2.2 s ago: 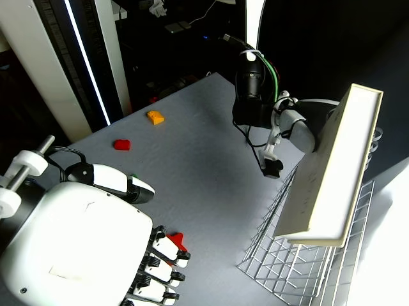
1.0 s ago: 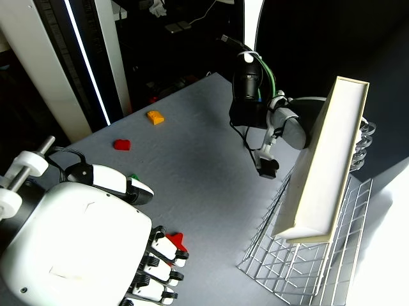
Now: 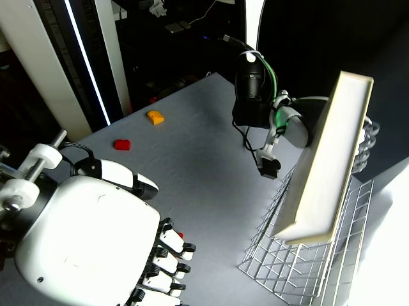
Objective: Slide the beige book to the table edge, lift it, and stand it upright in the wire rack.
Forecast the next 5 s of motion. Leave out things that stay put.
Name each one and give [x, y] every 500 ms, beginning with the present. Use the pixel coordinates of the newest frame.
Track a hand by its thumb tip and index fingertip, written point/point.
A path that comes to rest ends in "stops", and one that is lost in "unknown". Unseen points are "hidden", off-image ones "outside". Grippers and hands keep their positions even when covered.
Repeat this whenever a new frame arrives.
beige book: [323, 162] [322, 177] [326, 190] [343, 199] [350, 202] [360, 202] [357, 218] [354, 218] [354, 215] [354, 213] [360, 201]
white wire rack: [310, 242] [310, 242] [310, 242] [310, 242] [311, 243] [317, 247] stops
left robot hand: [157, 191]/[191, 255] [154, 193]/[186, 257] [152, 195]/[182, 258] [151, 195]/[181, 258] [151, 195]/[182, 258] [152, 194]/[184, 257] [152, 194]/[186, 256] [147, 198]/[180, 258] [143, 196]/[176, 254] [141, 189]/[173, 245] [139, 194]/[170, 252]
right robot hand: [303, 144]/[364, 128] [304, 152]/[367, 140] [308, 159]/[369, 148] [327, 161]/[368, 145] [337, 163]/[376, 145] [351, 161]/[389, 142] [348, 176]/[390, 159] [345, 176]/[388, 159] [344, 173]/[386, 156] [343, 172]/[385, 154] [362, 166]/[394, 151]

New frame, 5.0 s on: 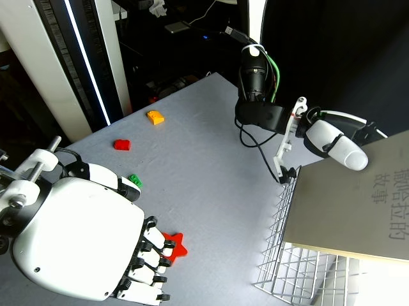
beige book: [360, 201] [343, 194] [334, 180] [321, 171] [314, 173] stops
left robot hand: [139, 194]/[170, 252] [137, 194]/[169, 251] [135, 196]/[167, 251] [134, 196]/[166, 250] [133, 196]/[166, 250] [141, 198]/[176, 254] [151, 203]/[190, 263] [153, 204]/[192, 262] [157, 200]/[196, 258] [153, 205]/[173, 254] [141, 193]/[163, 229]
right robot hand: [362, 166]/[394, 151] [371, 150]/[403, 148] [369, 135]/[406, 144] [351, 119]/[405, 142] [338, 117]/[396, 140] [346, 108]/[405, 134] [329, 106]/[399, 129] [346, 91]/[407, 112] [309, 91]/[369, 117] [294, 64]/[321, 94] [293, 60]/[316, 58]

